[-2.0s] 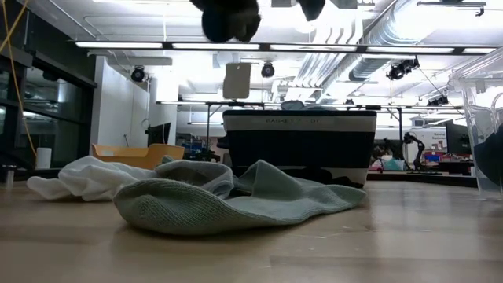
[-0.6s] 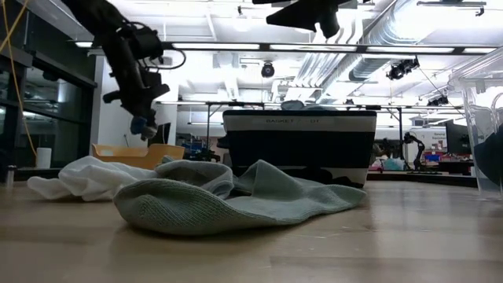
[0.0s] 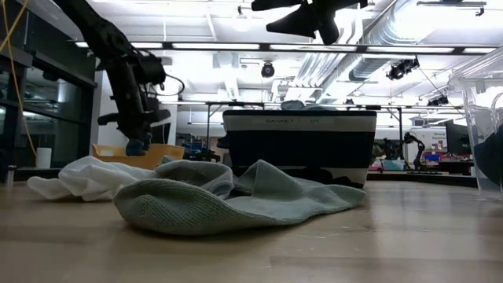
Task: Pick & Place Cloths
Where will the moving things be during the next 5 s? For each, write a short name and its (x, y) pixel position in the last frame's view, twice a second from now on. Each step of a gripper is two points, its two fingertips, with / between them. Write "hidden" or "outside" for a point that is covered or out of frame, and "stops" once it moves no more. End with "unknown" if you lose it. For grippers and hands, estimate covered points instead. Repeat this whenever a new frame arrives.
pale green sock: (236, 201) (236, 201) (236, 201) (236, 201) (235, 202) (227, 204) (226, 204) (237, 205) (238, 163) (238, 109) (237, 55)
robot's left gripper: (140, 149)/(141, 149) (135, 153)/(145, 154) (136, 136)/(150, 136) (140, 112)/(152, 109) (151, 103)/(161, 99) (151, 103)/(161, 99) (151, 103)/(161, 99) (150, 104)/(160, 100) (150, 104)/(160, 100) (157, 101)/(166, 94) (190, 64)/(188, 47)
robot's right gripper: (255, 8)/(268, 27) (256, 10)/(269, 29) (255, 11)/(267, 31) (271, 55)/(273, 73) (285, 141)/(275, 142) (282, 193)/(267, 180) (287, 202)/(281, 200) (290, 191)/(289, 191) (280, 163)/(280, 163) (263, 70)/(263, 70) (259, 1)/(259, 1)

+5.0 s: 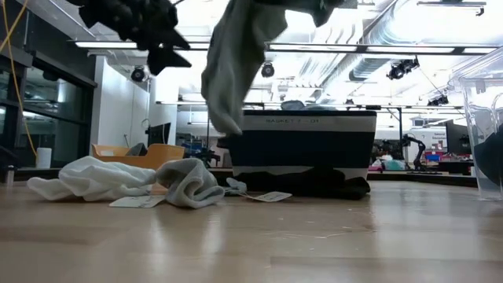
pale green sock: (237, 55) (239, 40) (247, 38) (249, 39) (247, 42) (246, 45) (245, 43) (242, 40) (239, 38) (216, 49) (187, 77)
robot's left gripper: (190, 64)/(188, 47) (204, 13)/outside outside (238, 7)/(235, 5) (242, 16)/(243, 16) (241, 18)/(244, 17) (243, 15)/(244, 11) (243, 14)/(244, 11) (244, 13)/(244, 13) (225, 29)/(225, 29) (173, 52)/(174, 52)
robot's right gripper: (259, 1)/(259, 1) outside outside outside outside (260, 1)/(261, 2) outside outside outside outside/(263, 5) outside/(264, 9)

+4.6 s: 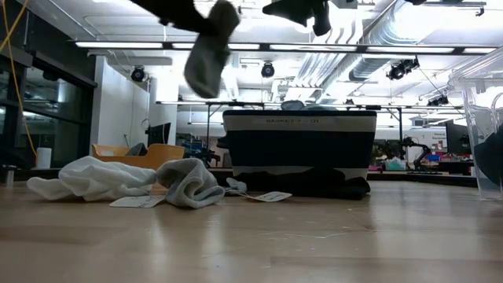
pale green sock: (211, 52) (181, 83) (150, 115) (135, 137) (129, 154) (128, 157) stops
robot's left gripper: (213, 32)/(213, 32) (164, 66)/(164, 66) (145, 101)/(145, 102) (151, 135)/(152, 136) (150, 159)/(151, 159) (147, 157)/(154, 161) (146, 133)/(155, 136) (165, 106)/(172, 98) (175, 89)/(175, 74) (178, 83)/(175, 67) (183, 78)/(180, 62)
robot's right gripper: outside/(264, 8) outside/(264, 10) outside/(264, 16) outside/(265, 20) outside/(265, 20) outside/(265, 22) outside/(265, 23) (266, 58)/(275, 76) (314, 127)/(305, 127) (324, 186)/(313, 176) (338, 199)/(331, 194)

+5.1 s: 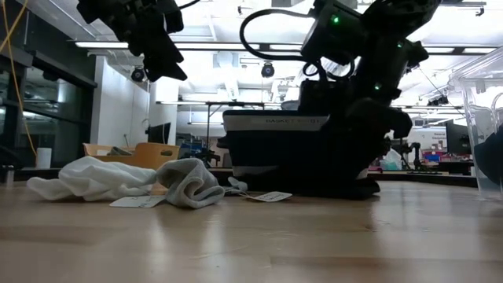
black sock: (308, 182) (321, 182) (288, 116) (255, 49) (234, 25) (225, 30) (229, 28) (236, 30) (235, 34) (235, 38) (226, 45)
robot's left gripper: (183, 78)/(180, 62) (183, 78)/(180, 62) (189, 72)/(186, 55) (211, 26)/(200, 7) (222, 6)/outside (236, 8)/outside outside outside (258, 9)/outside (253, 5)/(253, 4) (245, 28)/(245, 28)
robot's right gripper: (342, 200)/(335, 196) (348, 200)/(348, 200) (318, 113)/(317, 113) (265, 21)/(265, 22) outside outside outside outside outside outside outside/(256, 5)

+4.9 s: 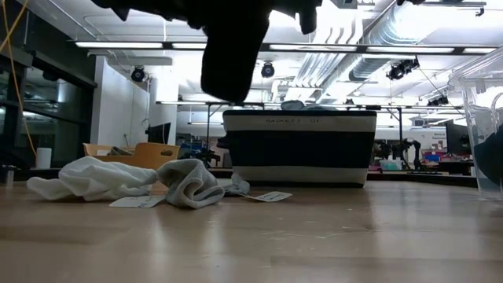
black sock: (234, 41) (194, 64) (154, 87) (133, 110) (129, 135) (127, 145) stops
robot's left gripper: (251, 20)/(251, 19) (201, 51)/(202, 52) (157, 87)/(157, 87) (142, 109)/(143, 110) (143, 139)/(144, 140) (140, 155)/(142, 156) (140, 158)/(141, 159) (144, 157)/(148, 158) (143, 147)/(153, 148) (140, 132)/(150, 131) (116, 135)/(117, 135)
robot's right gripper: outside outside/(264, 22) (257, 0)/(265, 25) (256, 0)/(265, 25) (256, 1)/(265, 26) (256, 1)/(265, 26) (256, 1)/(265, 26) (256, 1)/(265, 26) (256, 1)/(265, 27) (257, 6)/(266, 31) (257, 6)/(266, 31)

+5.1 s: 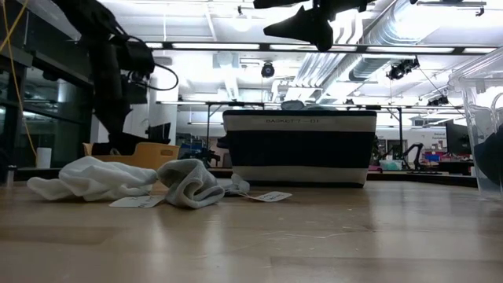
robot's left gripper: (116, 140)/(116, 140) (121, 140)/(121, 140) (129, 158)/(129, 158) (134, 134)/(134, 134) (142, 112)/(142, 112) (157, 101)/(157, 101) (163, 97)/(163, 97) stops
robot's right gripper: (257, 6)/(266, 31) (257, 6)/(266, 31) (257, 6)/(266, 31) (257, 6)/(266, 31) (258, 10)/(267, 35) (281, 31)/(282, 54) (343, 49)/(340, 73) (366, 67)/(361, 89) (377, 68)/(367, 90) (389, 68)/(378, 89) (409, 59)/(391, 83)

